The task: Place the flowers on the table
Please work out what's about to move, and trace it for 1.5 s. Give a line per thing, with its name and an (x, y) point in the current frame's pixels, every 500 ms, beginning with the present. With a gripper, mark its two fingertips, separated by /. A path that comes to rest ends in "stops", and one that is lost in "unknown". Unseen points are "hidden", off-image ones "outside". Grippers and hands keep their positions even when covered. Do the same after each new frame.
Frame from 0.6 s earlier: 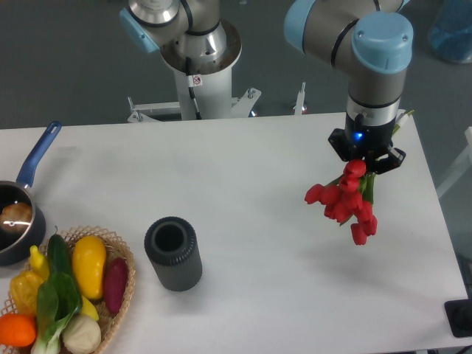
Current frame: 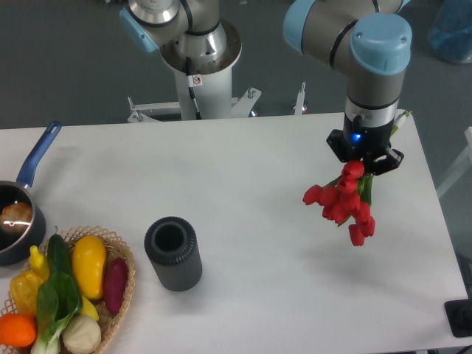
red tulip bouquet: (351, 193) (329, 204) (303, 217) (284, 237)
robot gripper: (357, 175)/(367, 181) (336, 186)/(345, 192) (311, 195)/(326, 205) (294, 192)/(329, 214)

